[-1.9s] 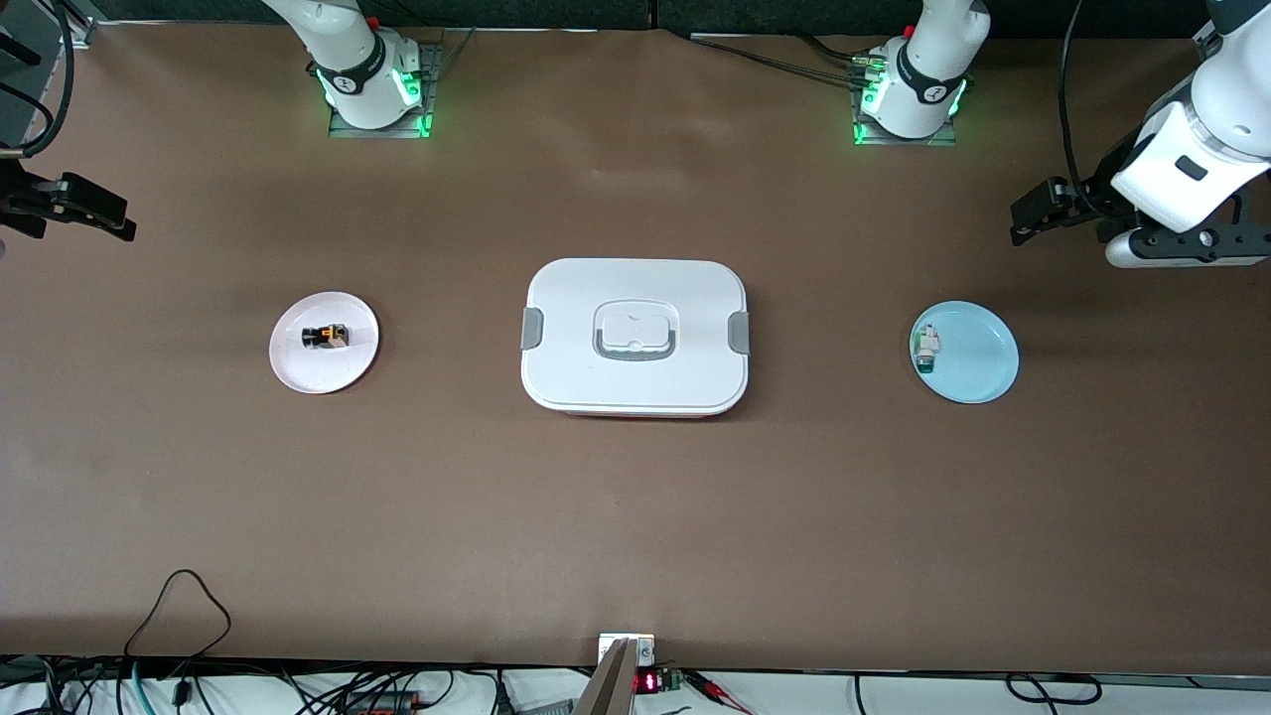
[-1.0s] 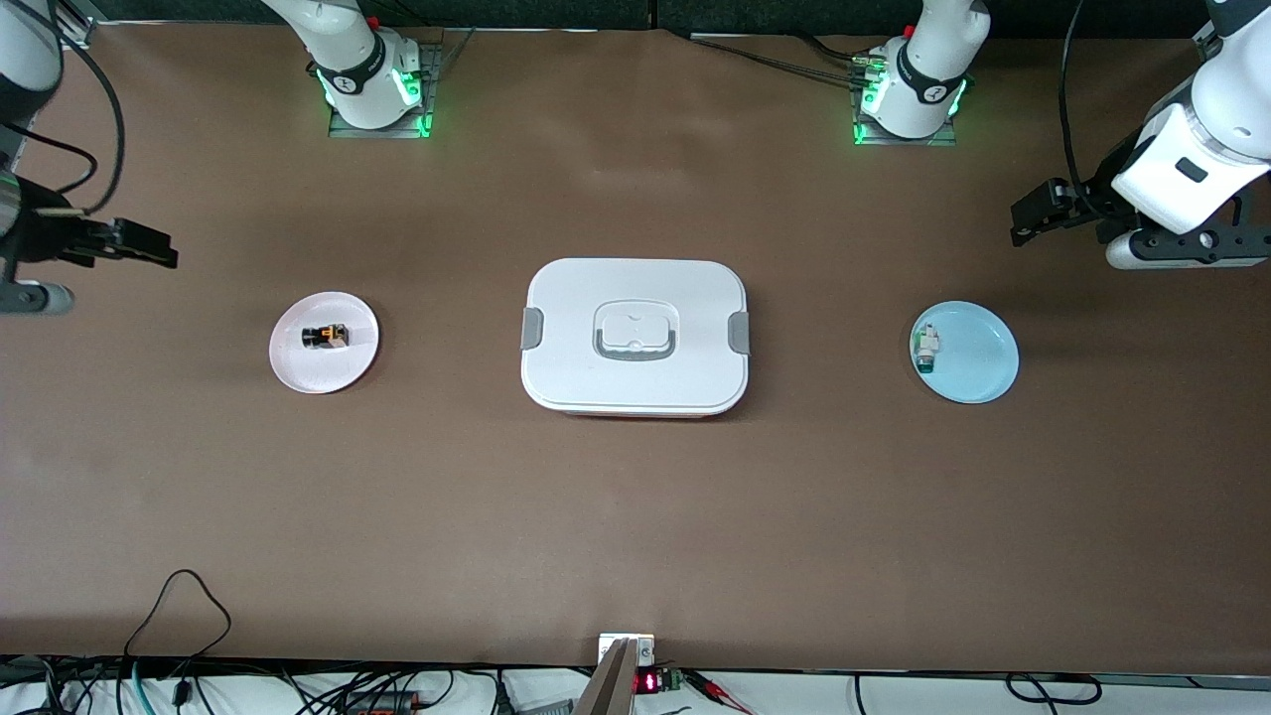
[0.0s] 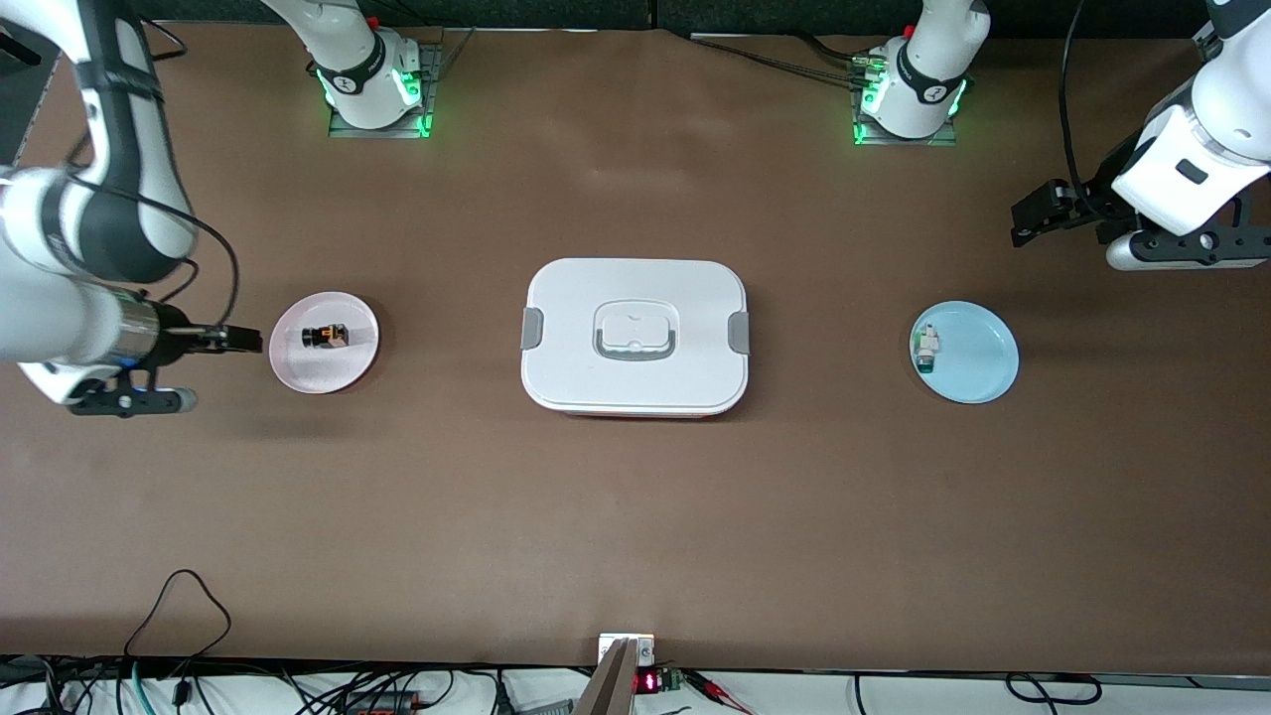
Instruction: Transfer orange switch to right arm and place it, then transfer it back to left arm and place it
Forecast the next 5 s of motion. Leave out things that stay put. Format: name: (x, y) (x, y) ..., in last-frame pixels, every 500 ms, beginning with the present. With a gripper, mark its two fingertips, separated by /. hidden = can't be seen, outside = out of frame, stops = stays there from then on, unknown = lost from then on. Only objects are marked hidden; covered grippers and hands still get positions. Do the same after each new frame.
orange and black switch: (326, 336) (326, 336) (326, 336) (326, 336) (326, 336) (326, 335) (327, 335) (327, 334) (323, 336) (303, 343) (300, 361)
robot's right gripper: (192, 344)/(254, 344) (254, 345)/(308, 344) (280, 348)/(334, 342) (279, 347)/(334, 342) (287, 345)/(340, 341) (294, 341)/(346, 336) (299, 337)/(347, 332) (303, 339)/(342, 333) (289, 356)/(333, 346) (266, 352)/(317, 337) (264, 383)/(319, 354)

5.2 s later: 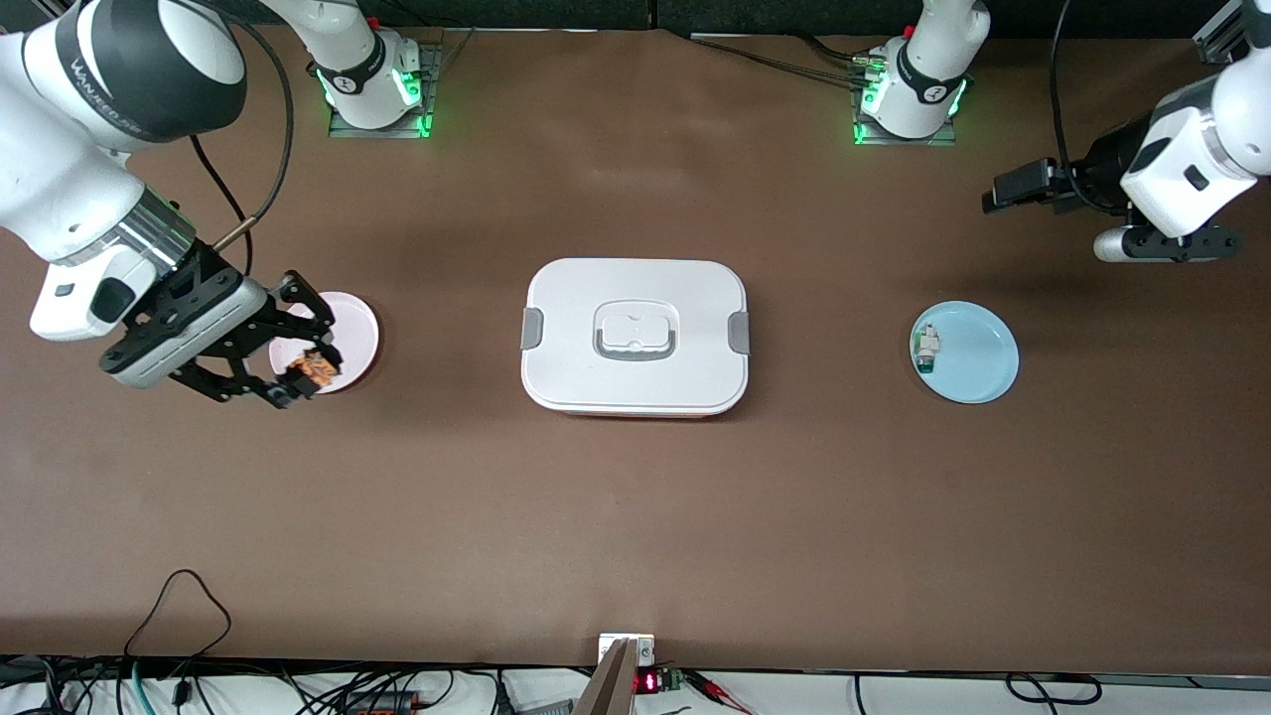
orange and black switch: (306, 373) (380, 356) (455, 338) (575, 312) (639, 302) (657, 292) (672, 292) stops
robot's left gripper: (987, 208)/(1053, 209) (955, 184)/(995, 186) (917, 206)/(928, 202) (825, 264)/(830, 255) (748, 284)/(753, 284) (706, 286)/(712, 295) (675, 272)/(683, 283) (668, 256)/(676, 267) (682, 260)/(686, 269) stops
robot's right gripper: (280, 399)/(332, 362) (358, 404)/(392, 349) (456, 374)/(467, 314) (588, 344)/(593, 283) (647, 334)/(656, 273) (670, 320)/(680, 257) (690, 315)/(700, 251) (687, 323)/(698, 261) stops

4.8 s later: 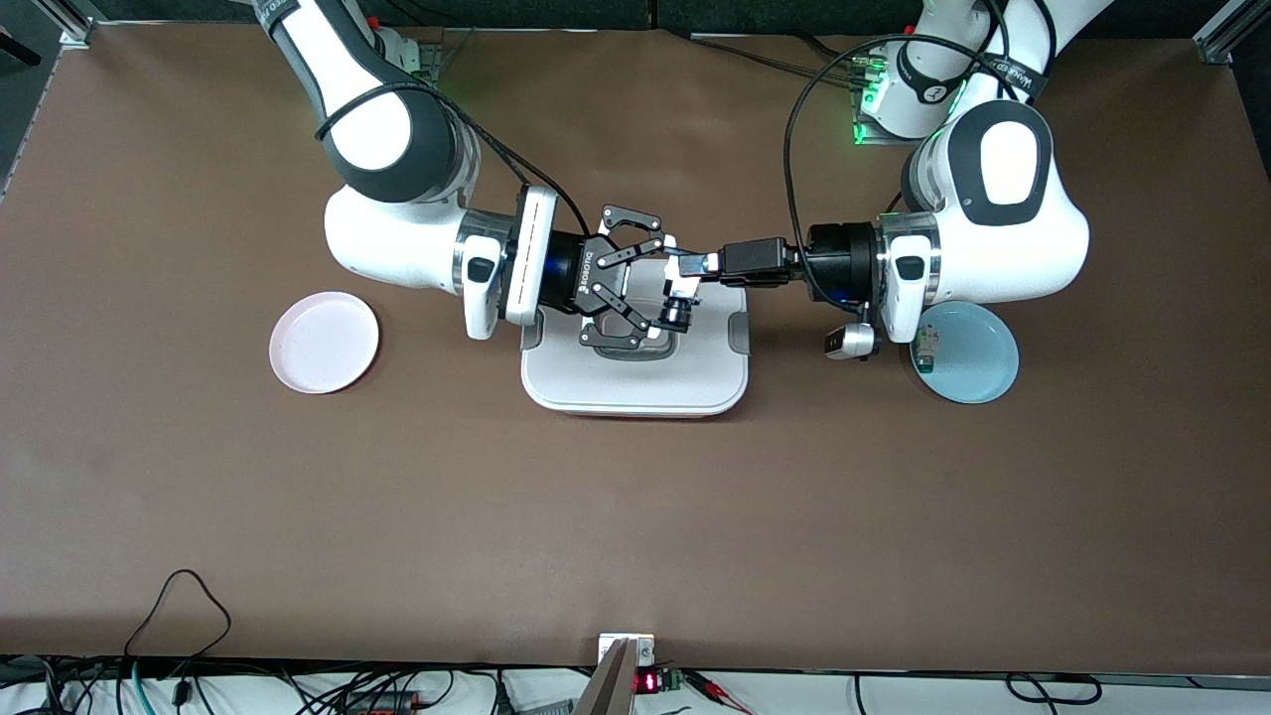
orange and black switch: (679, 294) (679, 294) (682, 294) (710, 294) (812, 291) (894, 293) (950, 309) (974, 332) (982, 352) stops
robot's left gripper: (678, 268)/(681, 273) (678, 268)/(680, 273) (679, 271)/(681, 276) (696, 266)/(704, 274) (805, 263)/(814, 279) (907, 273)/(915, 291) (973, 288)/(976, 309) (1005, 333)/(1006, 353) (997, 346)/(998, 364) (985, 348)/(986, 366) (988, 341)/(992, 374)
robot's right gripper: (687, 324)/(698, 262) (686, 325)/(698, 262) (679, 333)/(694, 250) (658, 349)/(676, 267) (558, 365)/(577, 289) (446, 393)/(467, 324) (398, 384)/(435, 338) (341, 345)/(390, 327) (251, 309)/(320, 296) (121, 320)/(204, 320) (62, 301)/(141, 308)

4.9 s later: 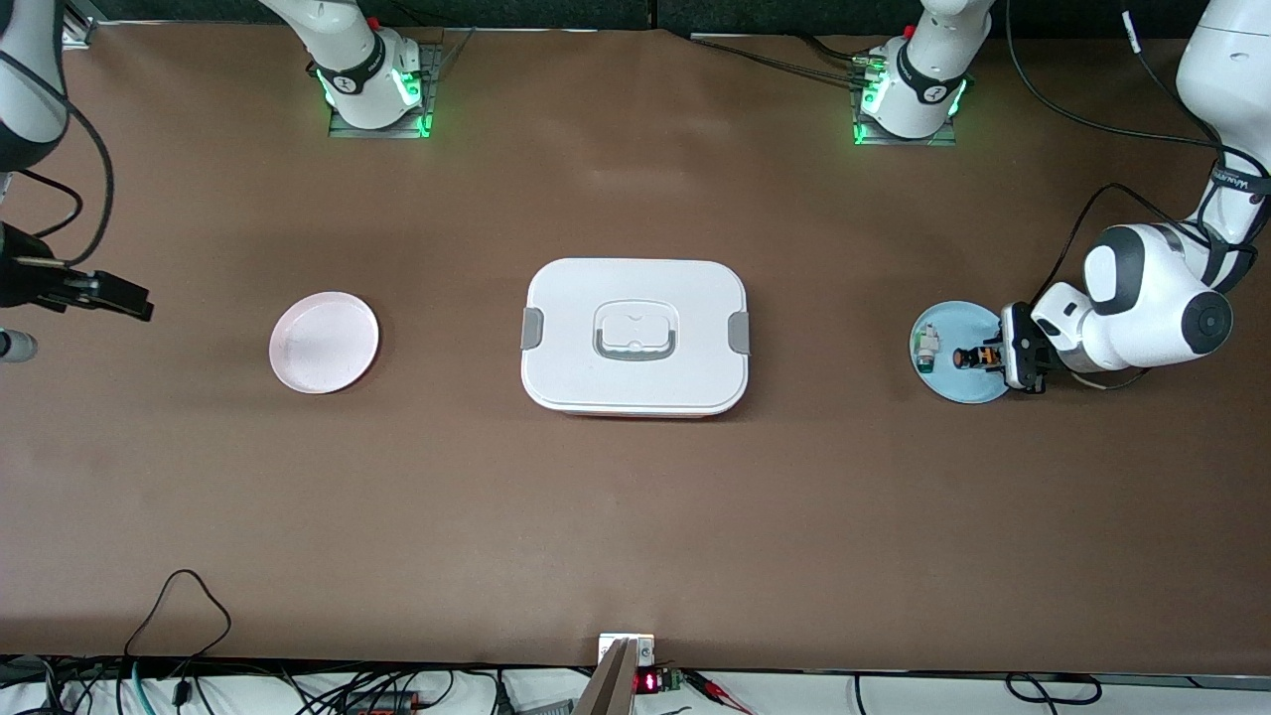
robot's left gripper: (987, 346)/(989, 369) (1003, 339)/(1008, 391) (1014, 334)/(1027, 392) (1016, 312)/(1055, 368) (1021, 305)/(1080, 356) (1018, 260)/(1100, 285) (1014, 246)/(1095, 247) (1051, 254)/(1130, 249) (1070, 257)/(1150, 252) (1056, 256)/(1137, 255) (1048, 258)/(1127, 257)
robot's right gripper: (68, 304)/(146, 312) (74, 302)/(155, 305) (80, 296)/(159, 300) (87, 284)/(162, 288) (61, 255)/(141, 261) (57, 234)/(137, 240) stops

